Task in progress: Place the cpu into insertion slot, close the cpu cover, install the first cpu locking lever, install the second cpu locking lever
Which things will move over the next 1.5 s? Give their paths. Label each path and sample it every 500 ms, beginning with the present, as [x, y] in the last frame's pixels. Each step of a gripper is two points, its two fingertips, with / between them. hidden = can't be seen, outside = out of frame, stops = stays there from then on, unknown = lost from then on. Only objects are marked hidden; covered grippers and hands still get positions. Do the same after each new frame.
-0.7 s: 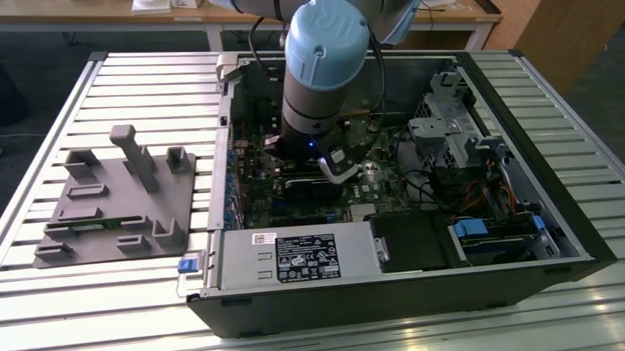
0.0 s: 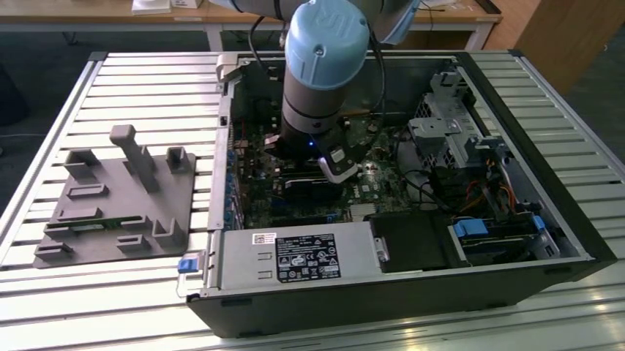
gripper: [299, 168]/[299, 168] [299, 163]/[299, 163] [299, 156]/[299, 156] [299, 151]/[299, 151]

